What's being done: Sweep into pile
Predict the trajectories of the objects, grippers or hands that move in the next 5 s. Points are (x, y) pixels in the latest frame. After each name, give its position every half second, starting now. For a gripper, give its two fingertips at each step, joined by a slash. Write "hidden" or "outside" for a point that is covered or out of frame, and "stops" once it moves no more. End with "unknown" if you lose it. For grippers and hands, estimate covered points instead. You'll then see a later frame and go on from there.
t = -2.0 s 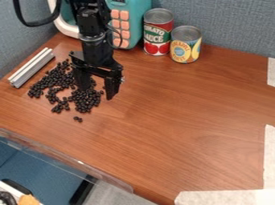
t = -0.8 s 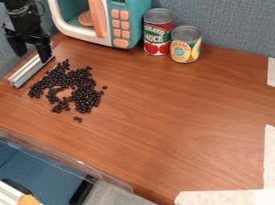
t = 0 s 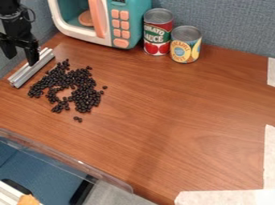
silver metal bar: (32, 68) (32, 68) (31, 68) (31, 68) (31, 68) (31, 68) (31, 68) (30, 67) (29, 67) (40, 69) (61, 73)
black robot gripper: (10, 58)/(32, 65) (16, 63)/(29, 67) (12, 63)/(29, 68) (8, 63)/(28, 69) (9, 63)/(27, 68) (9, 60)/(31, 64) (8, 56)/(30, 61) (13, 65)/(32, 70) (17, 68)/(30, 72) (30, 70)/(42, 74) (51, 74)/(63, 78)

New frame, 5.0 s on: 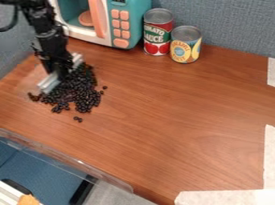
silver metal bar: (61, 73) (83, 79) (95, 84) (80, 63) (30, 64) (12, 86) (37, 107) (65, 107) (67, 94) (70, 81) (64, 73)
black beans: (74, 91) (87, 96) (95, 99) (97, 99) (97, 99) (97, 99) (98, 99) (105, 99) (107, 101) (110, 102) (111, 102)
black robot gripper: (51, 74)/(63, 78) (73, 80)/(85, 85) (85, 84)/(96, 90) (69, 63)/(80, 68) (21, 66)/(31, 71) (4, 90)/(12, 93) (25, 111)/(40, 113) (58, 112)/(74, 113) (58, 100)/(74, 100) (59, 88)/(75, 87) (54, 76)/(67, 79)

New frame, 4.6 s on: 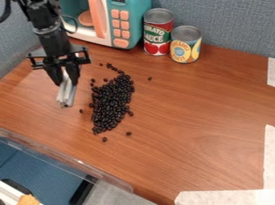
silver metal bar: (70, 79) (63, 72) (71, 69) (103, 74) (112, 74) (97, 63) (70, 67) (70, 84) (73, 96) (81, 101) (78, 91)
black beans: (111, 102) (111, 102) (111, 102) (112, 102) (115, 103) stops
black robot gripper: (59, 85)/(75, 85) (52, 74)/(65, 77) (61, 69)/(72, 75) (94, 74)/(104, 81) (102, 74)/(112, 81) (87, 63)/(96, 69) (59, 68)/(70, 74) (59, 85)/(71, 91) (63, 97)/(76, 103) (71, 102)/(84, 108) (67, 92)/(80, 97)

